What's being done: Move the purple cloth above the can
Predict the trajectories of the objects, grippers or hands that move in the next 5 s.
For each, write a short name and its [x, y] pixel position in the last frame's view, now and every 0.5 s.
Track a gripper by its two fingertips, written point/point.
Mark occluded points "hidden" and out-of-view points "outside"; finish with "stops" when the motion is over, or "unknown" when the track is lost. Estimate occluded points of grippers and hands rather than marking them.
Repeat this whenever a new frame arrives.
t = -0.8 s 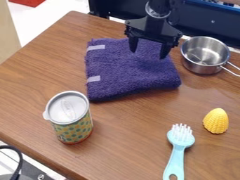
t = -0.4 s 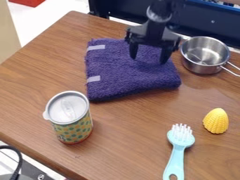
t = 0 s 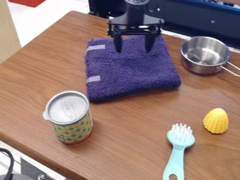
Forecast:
purple cloth: [130, 68] [130, 68] [130, 68] [125, 68] [117, 68] [109, 69] [104, 70] [101, 72] [99, 75] stops
black robot gripper: [119, 53]/[148, 52] [124, 59]/[143, 59] [129, 65]/[139, 65] [126, 68]/[131, 68] [117, 68]/[122, 69] [108, 68]/[112, 69] [102, 69]/[106, 71] [100, 72]/[104, 73] [98, 74]/[102, 76] [97, 63]/[111, 67] [101, 58]/[126, 68]

